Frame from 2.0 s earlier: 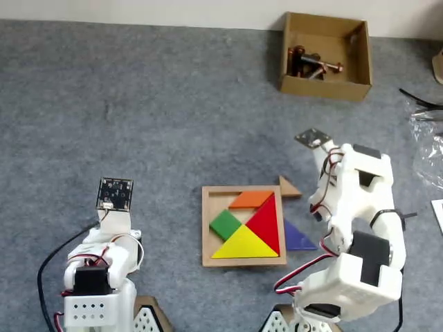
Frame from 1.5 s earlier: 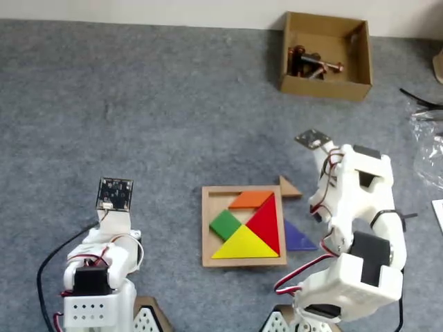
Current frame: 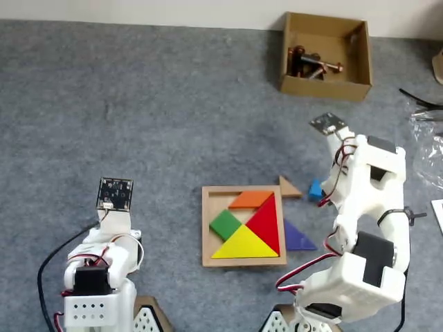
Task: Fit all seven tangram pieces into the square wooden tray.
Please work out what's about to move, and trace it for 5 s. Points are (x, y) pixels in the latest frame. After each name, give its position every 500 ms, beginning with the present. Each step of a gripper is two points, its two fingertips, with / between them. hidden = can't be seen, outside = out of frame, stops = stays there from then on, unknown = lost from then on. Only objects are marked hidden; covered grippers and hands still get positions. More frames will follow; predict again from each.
small blue triangle: (317, 192) (318, 193) (318, 193) hidden hidden hidden hidden hidden (320, 192) (319, 188) (295, 182)
right gripper: (330, 205)/(343, 194) (323, 200)/(337, 190) (309, 197)/(325, 188) (302, 196)/(319, 187) (303, 198)/(321, 189) (307, 199)/(324, 190) (308, 199)/(324, 190) (309, 198)/(323, 189) (310, 195)/(323, 187) (308, 190)/(320, 181) (284, 185)/(296, 176)

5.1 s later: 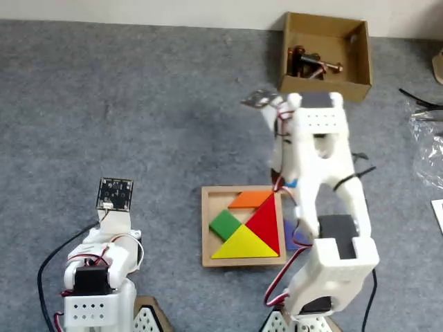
small blue triangle: (289, 181) (242, 189) (226, 193) (213, 196) (213, 196) (213, 196) (213, 196) hidden hidden hidden hidden
right gripper: (278, 185)/(290, 175) (242, 194)/(251, 183) (243, 201)/(252, 189) (246, 205)/(255, 193) (256, 200)/(264, 188) (244, 204)/(250, 190) (222, 196)/(227, 183) (211, 205)/(216, 192) (208, 209)/(213, 196) (206, 210)/(212, 197) (205, 211)/(210, 198)

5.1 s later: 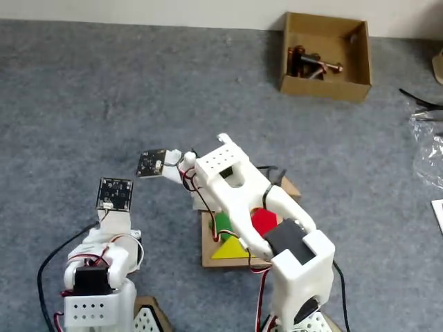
small blue triangle: hidden hidden hidden hidden (238, 200) (246, 206) (248, 208) (249, 210) (249, 212) (250, 213) (249, 215)
square wooden tray: (244, 226) (244, 228) (244, 232) (244, 232) (245, 235) (245, 239) (246, 244) (246, 246) stops
large yellow triangle: (244, 246) (244, 248) (244, 252) (244, 253) (245, 255) (246, 260) (245, 265) (245, 267) stops
large red triangle: (266, 223) (266, 225) (267, 229) (267, 229) (267, 232) (268, 239) (270, 244) (270, 247) (270, 249) stops
green square: (225, 225) (225, 227) (226, 231) (226, 231) (227, 234) (228, 238) (228, 242) (229, 244) stops
orange parallelogram: hidden hidden (251, 207) (251, 208) (253, 209) (256, 214) (257, 219) (258, 221) stops
right gripper: (204, 211)/(210, 199) (207, 209)/(212, 198) (214, 206)/(219, 195) (218, 204)/(222, 194) (224, 203)/(228, 194) (229, 206)/(234, 198) (231, 208)/(236, 201) (236, 205)/(241, 198) (242, 201)/(248, 194) (248, 197)/(254, 190) (250, 203)/(257, 198)

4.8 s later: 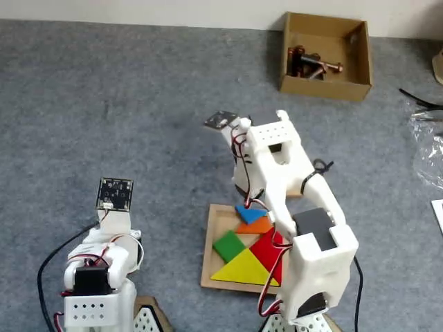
small blue triangle: (250, 214) (247, 218) (247, 218) (244, 220) (240, 223) (242, 222) (245, 225) (248, 229) (251, 234) (255, 240) (257, 244)
right gripper: (249, 199)/(255, 192) (252, 210)/(259, 206) (252, 211)/(259, 207) (245, 212)/(252, 207) (239, 214)/(246, 208) (224, 215)/(230, 209) (229, 223)/(235, 216) (234, 230)/(239, 224) (237, 234)/(243, 228) (241, 240)/(246, 234) (242, 246)/(247, 240)

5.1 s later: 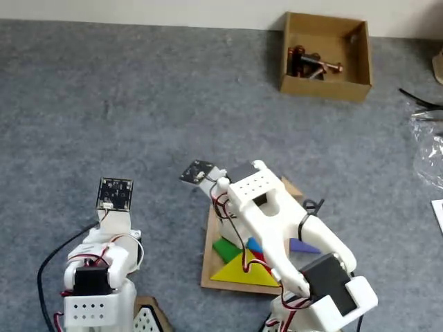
small blue triangle: (258, 244) hidden (258, 241) (257, 241) (256, 241) (255, 240) (248, 237) stops
right gripper: (242, 248)/(247, 241) (251, 268)/(257, 262) (264, 269)/(270, 262) (268, 268)/(273, 262) (269, 269)/(274, 262) (269, 269)/(275, 263) (262, 257)/(268, 251) (261, 244)/(267, 238) (286, 220)/(293, 214) (288, 201)/(297, 194) (287, 199)/(300, 189)

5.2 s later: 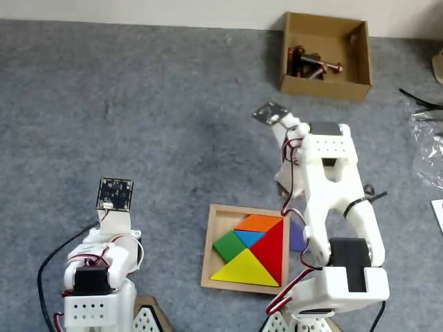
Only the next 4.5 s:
right gripper: (287, 199)/(301, 187) (287, 199)/(302, 185) (285, 196)/(300, 181) (283, 194)/(298, 180) (278, 195)/(294, 181) (278, 201)/(294, 187) (276, 205)/(292, 191) (278, 203)/(295, 190) (283, 190)/(301, 180) (282, 183)/(302, 176)

